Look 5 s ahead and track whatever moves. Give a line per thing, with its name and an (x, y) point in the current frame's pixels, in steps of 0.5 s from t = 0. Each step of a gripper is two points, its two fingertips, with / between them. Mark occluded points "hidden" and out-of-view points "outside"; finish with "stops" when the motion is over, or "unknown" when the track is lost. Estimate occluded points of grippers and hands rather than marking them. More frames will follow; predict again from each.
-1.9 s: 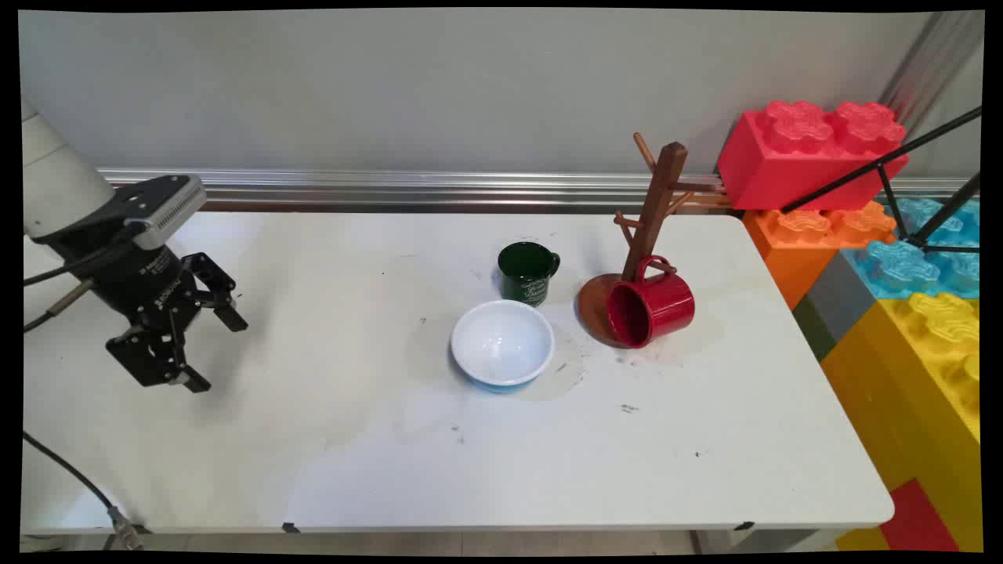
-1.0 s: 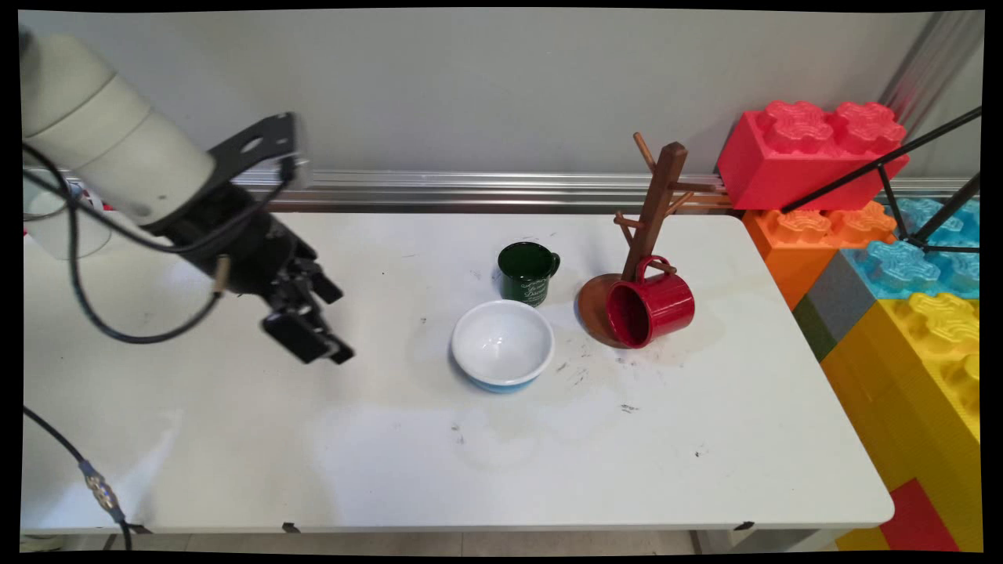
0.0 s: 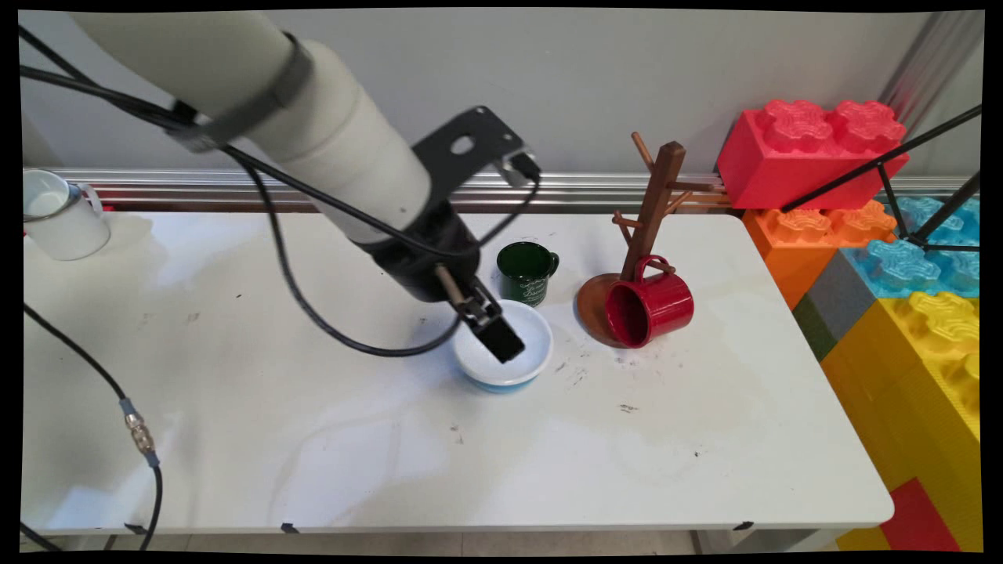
black two-finger gripper: (512, 354)/(480, 296) (548, 364)/(516, 306) (583, 374)/(553, 315) (617, 383)/(589, 324) (638, 376)/(608, 318) (654, 369)/(624, 311) (665, 362)/(635, 306) (676, 357)/(646, 301) (686, 348)/(656, 293) (696, 337)/(664, 286) (703, 328)/(671, 282)

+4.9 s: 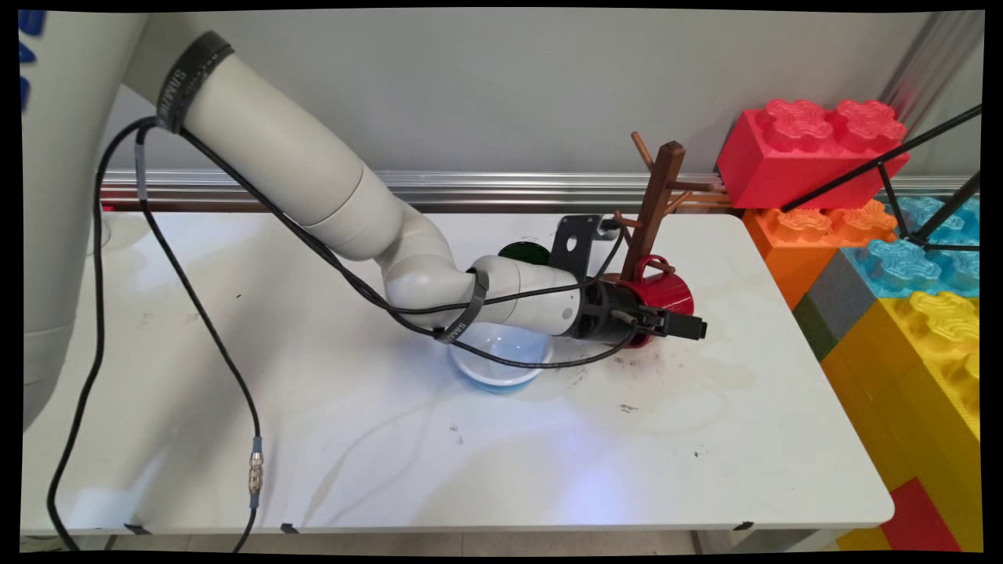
red mug: (650, 306) (651, 306) (653, 307) (654, 307) (660, 300) (666, 298) (673, 301) (678, 305) (684, 308) (679, 305) (670, 291)
black two-finger gripper: (704, 329)/(671, 280) (697, 325)/(671, 289) (690, 320)/(672, 298) (684, 316)/(673, 305) (689, 305)/(679, 296) (694, 303)/(685, 294) (701, 306)/(690, 297) (708, 312)/(696, 301) (714, 317)/(701, 306) (711, 317)/(697, 306) (701, 306)/(689, 296)

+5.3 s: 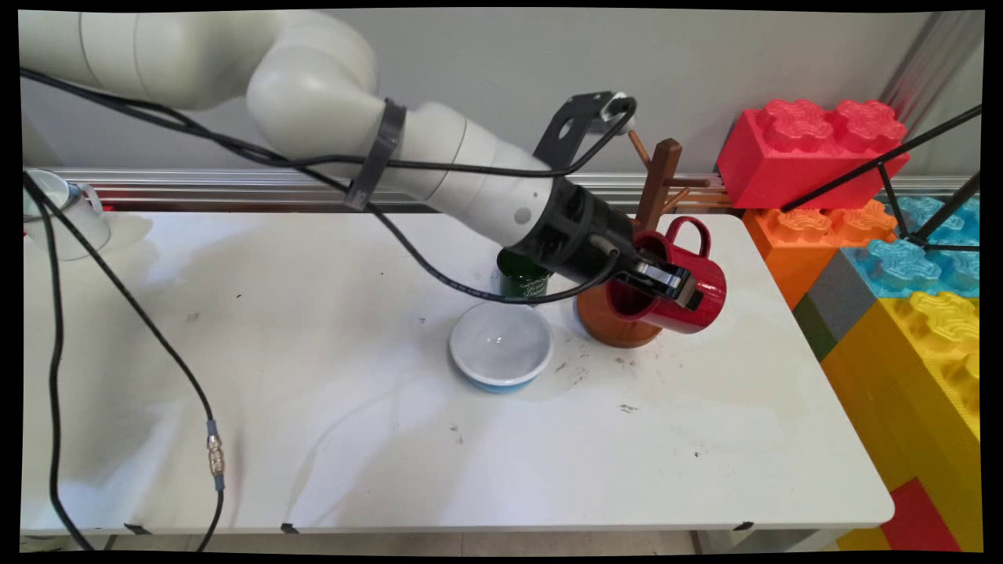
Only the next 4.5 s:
red mug: (668, 282) (668, 281) (651, 299) (629, 332) (620, 347) (610, 363) (605, 378) (611, 389) (606, 391) (602, 394)
black two-finger gripper: (699, 298)/(686, 288) (699, 297)/(685, 289) (681, 318)/(667, 309) (661, 354)/(647, 343) (652, 375)/(638, 363) (643, 396)/(630, 383) (638, 415)/(625, 401) (642, 425)/(630, 410) (641, 427)/(622, 408) (640, 429)/(615, 405)

